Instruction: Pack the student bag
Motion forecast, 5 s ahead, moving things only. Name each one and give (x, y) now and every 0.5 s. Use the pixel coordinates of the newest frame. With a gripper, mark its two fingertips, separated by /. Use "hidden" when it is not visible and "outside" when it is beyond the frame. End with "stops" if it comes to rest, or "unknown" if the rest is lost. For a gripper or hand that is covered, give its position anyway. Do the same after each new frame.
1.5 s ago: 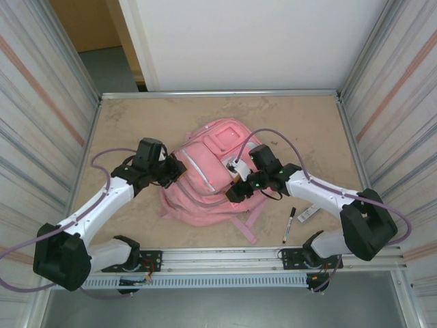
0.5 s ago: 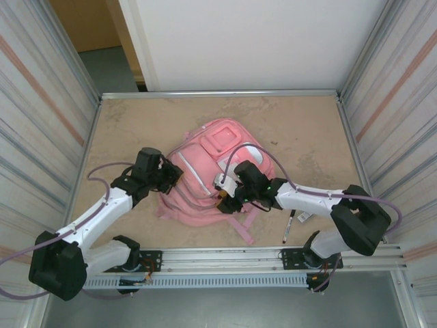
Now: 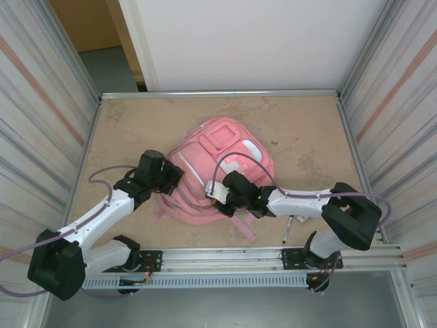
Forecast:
robot's left gripper: (183, 173)/(183, 173) (184, 175)/(184, 175) (187, 176)/(187, 176) (186, 176)/(187, 176) (187, 176)/(187, 176) (194, 190)/(202, 187) (196, 200)/(205, 199) (199, 196)/(205, 196) (199, 193)/(199, 193) (188, 190)/(188, 190) (200, 195)/(200, 195)
robot's right gripper: (212, 201)/(213, 200) (205, 206)/(205, 205) (200, 216)/(202, 206) (218, 204)/(218, 188) (210, 199)/(208, 188) (210, 192)/(210, 189) (207, 190)/(207, 188) (206, 191)/(206, 189) (208, 189)/(208, 187) (216, 191)/(215, 189) (222, 173)/(222, 167)

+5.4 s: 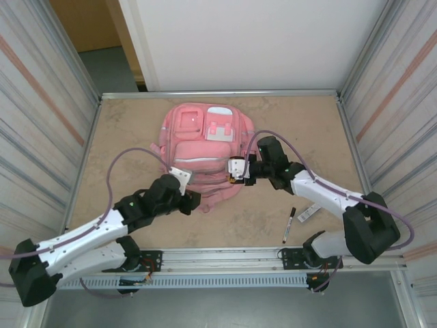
pink backpack: (205, 153) (205, 153) (204, 153) (202, 155) (200, 157) (201, 161) (204, 163) (209, 165) (212, 166) (210, 167) (220, 161)
robot's left gripper: (194, 192)/(199, 193) (184, 183)/(194, 184) (190, 187)/(201, 186) (195, 174)/(204, 171) (196, 172)/(203, 171) (190, 175)/(191, 175) (181, 178)/(182, 178) (199, 178)/(200, 178) (198, 180)/(199, 180) (193, 185)/(193, 185) (161, 176)/(162, 175)
robot's right gripper: (227, 175)/(227, 164) (218, 175)/(217, 165) (216, 169)/(216, 168) (210, 167)/(210, 166) (205, 169)/(205, 168) (208, 172)/(208, 171) (211, 179)/(211, 177) (207, 191)/(207, 177) (215, 189)/(214, 176) (204, 182)/(204, 181) (220, 178)/(220, 177)

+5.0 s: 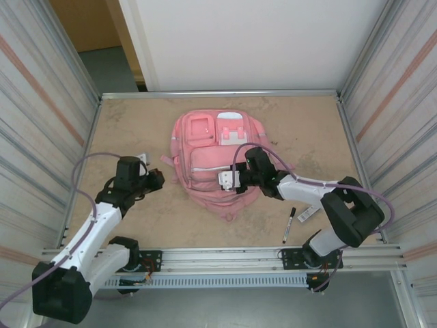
pink backpack: (220, 161) (226, 166) (228, 171) (225, 176) (222, 180) (221, 180) (220, 180) (219, 179) (217, 173) (217, 167) (216, 168)
robot's left gripper: (161, 176)/(161, 176) (192, 180)/(203, 184) (203, 185)/(203, 185) (186, 169)/(186, 169) (178, 168)/(187, 171) (199, 182)/(206, 197) (210, 181)/(214, 199) (223, 189)/(225, 208) (217, 182)/(219, 187) (217, 176)/(218, 178) (210, 161)/(211, 162)
robot's right gripper: (220, 178)/(220, 177) (230, 179)/(230, 178) (234, 182)/(234, 181) (232, 186)/(232, 185) (228, 194)/(227, 193) (226, 204)/(220, 178) (236, 169)/(254, 147) (284, 151)/(307, 161) (286, 160)/(307, 174) (284, 170)/(304, 184) (289, 198)/(307, 214)

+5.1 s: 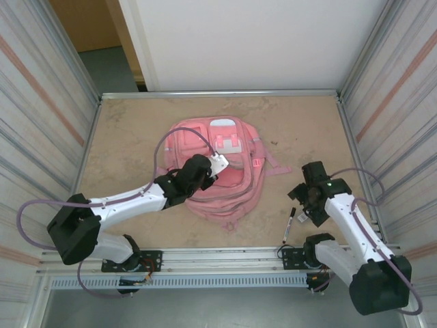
white rectangular case: (309, 213) (308, 210) (307, 208) (268, 193) (238, 177) (222, 170) (218, 170) stops
white marker with black cap: (289, 225) (285, 224) (281, 223) (281, 223) (281, 223) (281, 223) (281, 223) (282, 223) (275, 213) (249, 183) (236, 175)
robot's left gripper: (210, 161)/(211, 162) (212, 161)/(213, 162) (210, 162)/(211, 163) (213, 157)/(215, 158) (218, 157)/(220, 157) (216, 156)/(217, 156) (218, 161)/(220, 162) stops
robot's right gripper: (295, 199)/(312, 217) (298, 211)/(308, 225) (298, 205)/(303, 216) (268, 186)/(274, 197) (222, 172)/(229, 182) (222, 164)/(233, 179) (269, 193)/(284, 208) (276, 228)/(288, 234) (273, 224)/(276, 225) (243, 180)/(246, 182) (224, 170)/(229, 176)

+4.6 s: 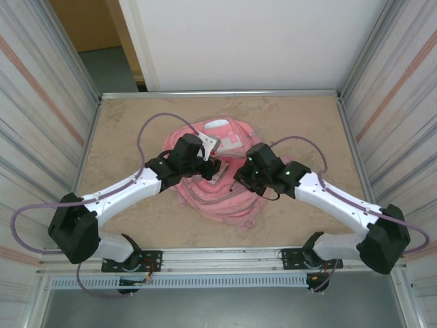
pink backpack: (218, 169) (218, 169) (218, 169) (218, 169) (217, 169) (216, 168) (216, 168) (215, 167) (197, 164) (193, 164) (189, 164)
white marker with black cap: (242, 176) (235, 175) (227, 174) (223, 174) hidden hidden hidden hidden hidden hidden hidden
robot's left gripper: (219, 161)/(220, 162) (219, 161)/(220, 161) (220, 162)/(221, 162) (218, 161)/(219, 162) (208, 150)/(217, 154) (176, 174)/(185, 172) (186, 179)/(195, 176) (193, 176)/(193, 176) (188, 180)/(188, 180) stops
robot's right gripper: (236, 178)/(239, 181) (224, 170)/(230, 176) (222, 177)/(228, 181) (214, 175)/(218, 177) (221, 169)/(227, 172) (247, 175)/(257, 177) (241, 177)/(253, 180) (244, 178)/(248, 179) (237, 155)/(241, 157) (229, 162)/(238, 163) (203, 193)/(209, 192)

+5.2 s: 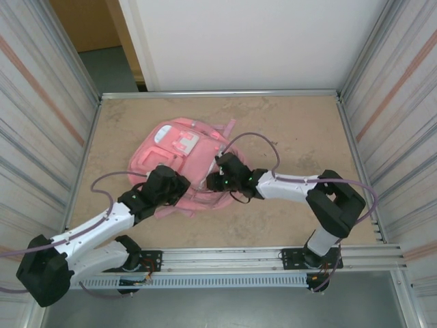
pink backpack: (187, 164) (188, 164) (189, 164) (188, 163) (185, 157) (186, 153) (194, 151) (199, 150) stops
robot's left gripper: (188, 182)/(188, 181) (195, 182)/(195, 181) (195, 181)/(195, 181) (195, 178)/(195, 178) (186, 175)/(186, 175) (169, 159)/(173, 153) (178, 182)/(186, 173) (190, 181)/(197, 174) (191, 175)/(191, 175) (194, 174)/(194, 173) (195, 174)/(195, 174)
robot's right gripper: (208, 181)/(213, 181) (216, 169)/(224, 169) (207, 194)/(215, 192) (212, 188)/(212, 188) (226, 176)/(226, 176) (210, 180)/(210, 180) (215, 185)/(215, 185) (212, 189)/(212, 189) (211, 189)/(212, 189) (207, 190)/(213, 186) (207, 182)/(211, 180)

